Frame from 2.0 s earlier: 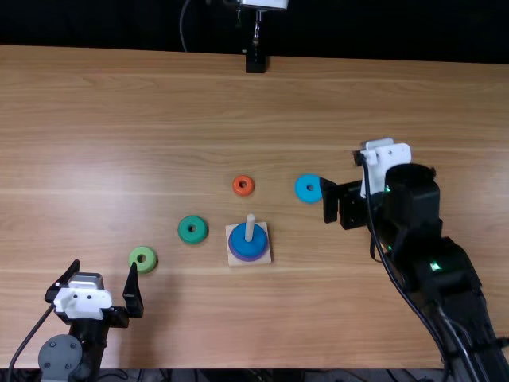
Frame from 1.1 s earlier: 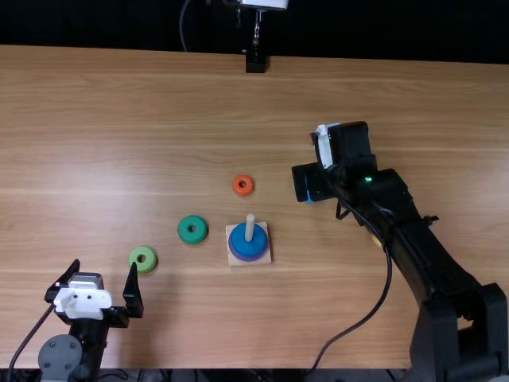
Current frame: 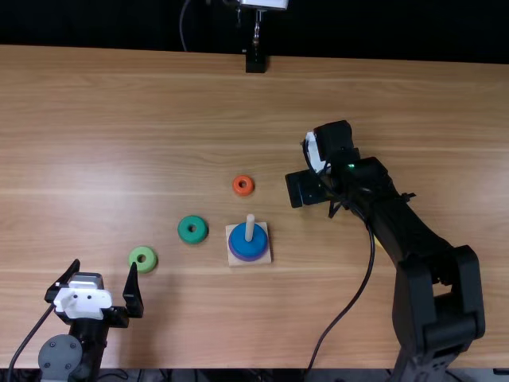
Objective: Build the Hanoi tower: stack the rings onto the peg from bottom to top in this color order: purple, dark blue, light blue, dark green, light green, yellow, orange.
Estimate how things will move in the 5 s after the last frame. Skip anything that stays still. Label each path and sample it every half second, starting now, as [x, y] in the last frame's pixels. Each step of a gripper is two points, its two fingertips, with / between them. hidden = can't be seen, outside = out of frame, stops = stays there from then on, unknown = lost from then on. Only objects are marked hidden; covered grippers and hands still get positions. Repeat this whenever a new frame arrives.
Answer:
robot's right gripper: [289, 188]/[331, 177] [286, 185]/[327, 175] [287, 194]/[328, 183] [288, 190]/[326, 180] [295, 195]/[321, 188] [294, 189]/[320, 182] [303, 200]/[319, 194] [303, 227]/[334, 217] [292, 198]/[329, 185] [287, 187]/[328, 173] [285, 186]/[326, 172]

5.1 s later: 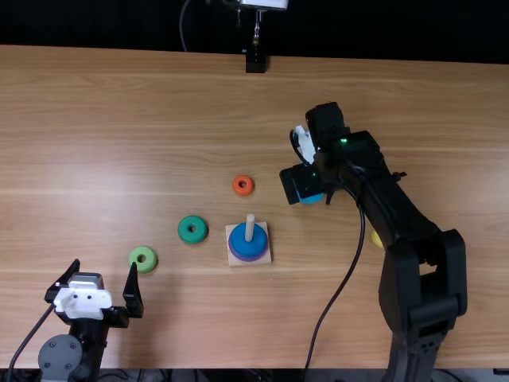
light blue ring: [309, 189] [309, 189] [309, 189] [309, 189] [314, 186] hidden hidden [267, 197] [259, 199] [254, 202] [253, 206]
robot's right gripper: [285, 189]/[325, 176] [284, 191]/[323, 178] [286, 192]/[320, 180] [290, 191]/[316, 182] [294, 189]/[322, 180] [286, 201]/[315, 187] [265, 213]/[294, 193] [252, 209]/[282, 188] [241, 210]/[271, 187] [239, 212]/[269, 189] [237, 219]/[266, 196]

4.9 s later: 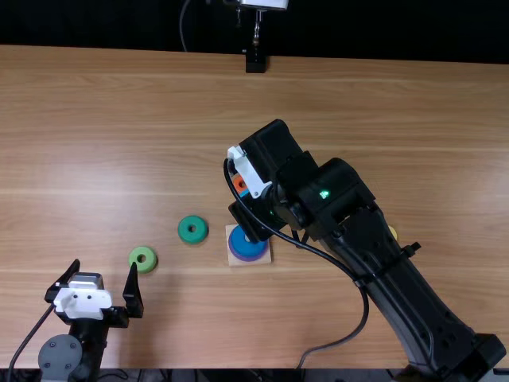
light blue ring: [253, 205] [253, 208] [253, 208] [252, 211] [250, 216] [249, 221] [249, 234] stops
robot's right gripper: [237, 218]/[266, 195] [238, 222]/[267, 199] [238, 223]/[267, 200] [237, 223]/[266, 200] [233, 226]/[261, 203] [232, 227]/[260, 204] [228, 228]/[264, 200] [217, 171]/[260, 143] [333, 126]/[392, 111] [375, 234]/[433, 230] [370, 253]/[427, 249]

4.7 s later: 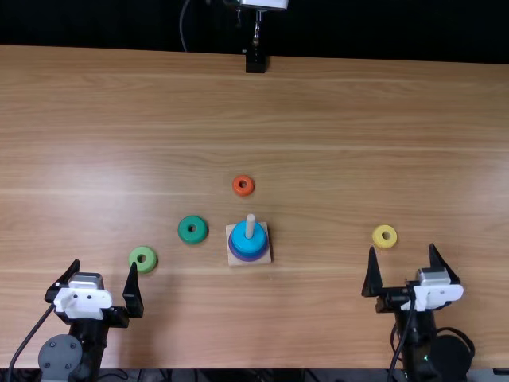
robot's left gripper: [81, 260]/[135, 263] [81, 260]/[135, 263] [81, 260]/[135, 263] [81, 260]/[135, 263] [81, 260]/[135, 263] [82, 259]/[135, 263] [59, 242]/[121, 247] [52, 226]/[117, 230] [62, 184]/[127, 192] [125, 192]/[177, 207] [163, 206]/[208, 225]
robot's right gripper: [372, 247]/[429, 243] [367, 259]/[422, 255] stops

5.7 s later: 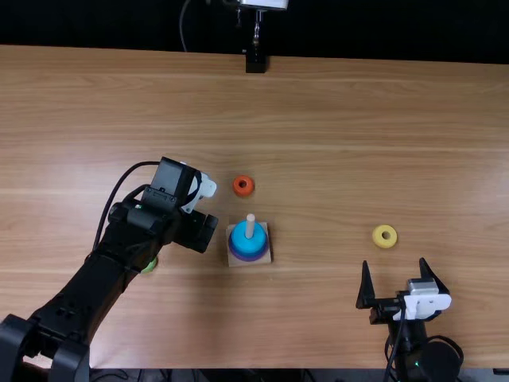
robot's left gripper: [164, 210]/[207, 229] [171, 213]/[213, 232] [173, 214]/[214, 232] [171, 218]/[212, 237] [169, 225]/[210, 243] [177, 228]/[202, 240] [177, 215]/[204, 227] [173, 195]/[204, 208] [202, 199]/[235, 213] [216, 208]/[248, 222] [227, 213]/[258, 228]

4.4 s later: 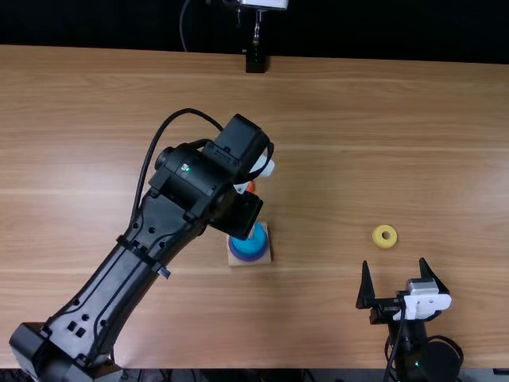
robot's left gripper: [213, 206]/[245, 220] [224, 212]/[255, 228] [231, 212]/[262, 227] [231, 212]/[262, 227] [232, 217]/[263, 231] [229, 214]/[270, 233] [227, 173]/[278, 191] [135, 189]/[192, 194] [119, 227]/[170, 232] [114, 242]/[162, 254] [117, 251]/[162, 264]

